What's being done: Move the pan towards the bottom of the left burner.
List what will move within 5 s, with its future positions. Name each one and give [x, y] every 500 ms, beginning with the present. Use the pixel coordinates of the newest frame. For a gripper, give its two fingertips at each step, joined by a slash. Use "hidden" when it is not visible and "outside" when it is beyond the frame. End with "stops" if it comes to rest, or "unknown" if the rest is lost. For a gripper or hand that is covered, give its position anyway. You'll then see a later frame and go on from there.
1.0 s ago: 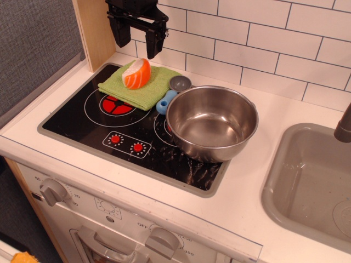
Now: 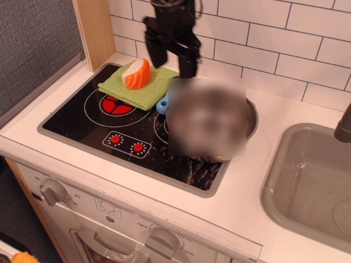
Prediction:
silver metal pan: [212, 123] [212, 123] [212, 123] [220, 126] [228, 129] [196, 120] [163, 110] [96, 111] [86, 110] [82, 110] [82, 111]
black robot gripper: [159, 65]/[187, 78] [183, 81]/[210, 99] [186, 91]/[213, 111] [190, 99]/[206, 112] [193, 106]/[200, 113] [159, 98]/[166, 104] [126, 89]/[132, 95] [60, 95]/[68, 101] [51, 98]/[59, 104] [47, 94]/[58, 101] [43, 83]/[73, 94]

